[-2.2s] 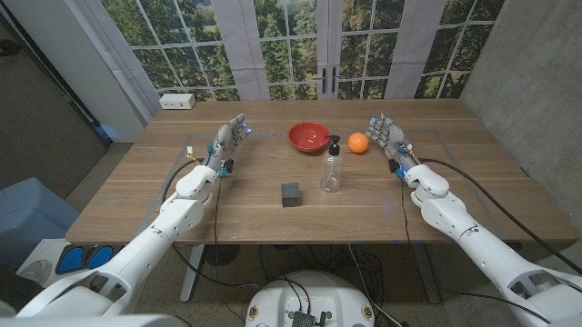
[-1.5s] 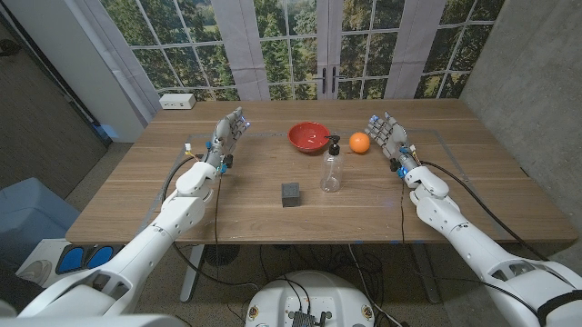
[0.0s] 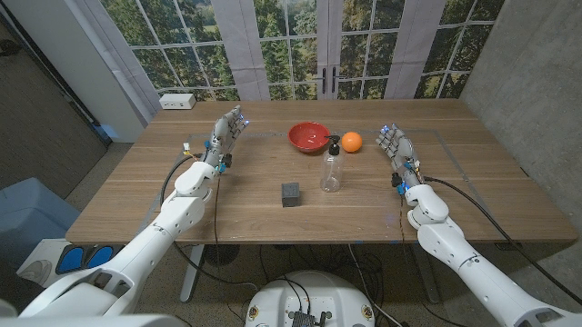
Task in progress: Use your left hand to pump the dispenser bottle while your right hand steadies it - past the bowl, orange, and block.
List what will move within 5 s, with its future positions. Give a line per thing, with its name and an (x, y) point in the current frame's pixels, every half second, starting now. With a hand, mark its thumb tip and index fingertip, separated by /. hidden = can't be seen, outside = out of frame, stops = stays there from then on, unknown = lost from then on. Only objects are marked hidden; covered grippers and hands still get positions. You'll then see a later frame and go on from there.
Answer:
right robot hand: (394, 124)/(384, 128) (397, 128)/(388, 131) (399, 132)/(390, 134) (395, 135)/(388, 139) (392, 137)/(385, 142) (388, 136)/(381, 142) (380, 140)/(376, 144) (371, 143)/(370, 145) (361, 148)/(363, 144) (351, 152)/(356, 143) (341, 154)/(350, 143)

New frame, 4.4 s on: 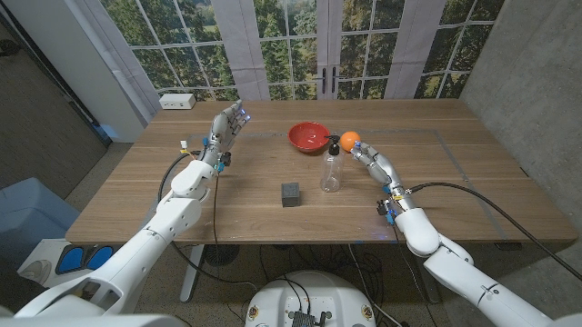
clear pump dispenser bottle: (332, 168) (332, 168) (332, 168) (332, 168) (332, 168) (332, 168) (331, 169) (330, 170) (332, 169) (337, 167) (343, 161)
right robot hand: (352, 152)/(356, 144) (342, 154)/(350, 143) (333, 156)/(344, 143) (328, 157)/(340, 143) (323, 159)/(338, 143) (319, 163)/(335, 146) (317, 167)/(332, 148) (316, 168)/(330, 150) (318, 169)/(330, 151) (322, 167)/(333, 150) (329, 160)/(341, 145)

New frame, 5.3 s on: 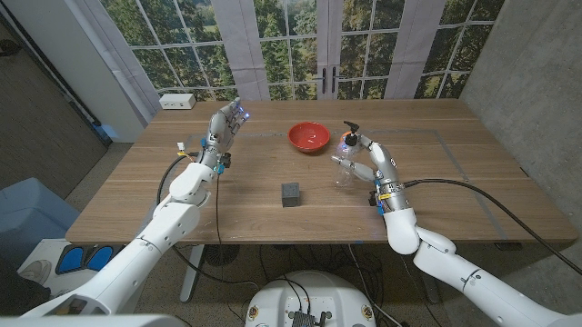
clear pump dispenser bottle: (346, 159) (350, 155) (352, 153) (354, 147) (355, 141) (356, 135) (355, 130) (354, 126) (353, 123) (351, 118) (348, 114)
right robot hand: (332, 158)/(344, 142) (336, 154)/(346, 139) (338, 152)/(348, 137) (341, 145)/(351, 131) (344, 138)/(354, 124) (345, 132)/(356, 118) (343, 126)/(353, 114) (342, 122)/(352, 110) (340, 118)/(350, 106) (338, 114)/(347, 102) (336, 110)/(345, 99)

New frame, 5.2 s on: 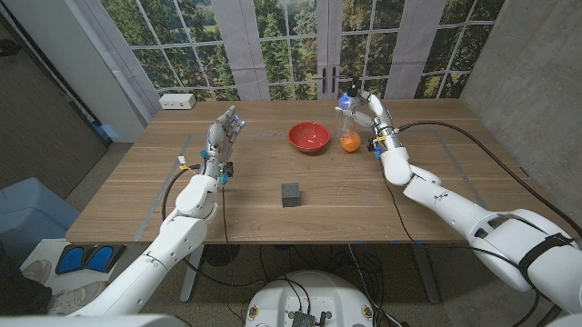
clear pump dispenser bottle: (347, 113) (344, 110) (340, 108) (335, 106) (332, 105) (330, 106) (330, 108) (330, 110) (331, 111) stops
left robot hand: (234, 106)/(244, 122) (233, 107)/(243, 122) (232, 107)/(242, 123) (231, 106)/(241, 123) (230, 107)/(240, 123) (229, 105)/(240, 122) (229, 103)/(239, 119) (230, 100)/(240, 115) (228, 98)/(238, 115) (226, 96)/(236, 112) (225, 94)/(234, 111)
right robot hand: (336, 108)/(345, 97) (332, 105)/(341, 94) (328, 103)/(337, 92) (323, 102)/(332, 91) (319, 102)/(327, 92) (316, 104)/(323, 94) (315, 108)/(321, 97) (314, 112)/(320, 100) (314, 113)/(320, 101) (314, 116)/(320, 104) (312, 118)/(319, 105)

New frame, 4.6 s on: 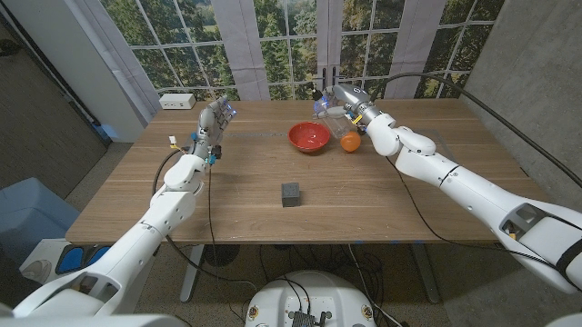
left robot hand: (226, 95)/(236, 112) (225, 94)/(234, 110) (230, 88)/(237, 103) (239, 77)/(244, 93) (248, 67)/(252, 83) (257, 58)/(261, 74) (266, 49)/(269, 64) (276, 43)/(279, 55) (285, 40)/(289, 49) (294, 45)/(299, 55) (304, 50)/(308, 61)

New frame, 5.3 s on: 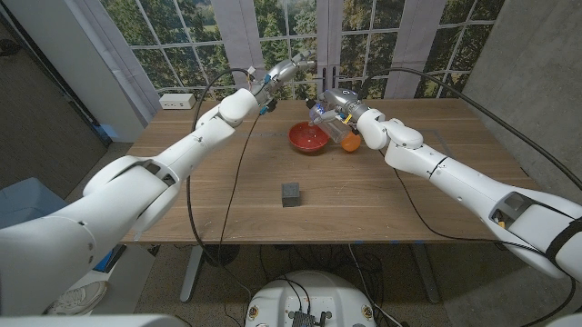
left robot hand: (308, 52)/(314, 63) (317, 55)/(321, 67) (323, 62)/(326, 73) (327, 67)/(328, 78) (331, 68)/(332, 79) (333, 70)/(334, 81) (334, 69)/(336, 81) (336, 68)/(337, 81) (315, 52)/(320, 67) (297, 38)/(306, 55) (306, 42)/(310, 58)

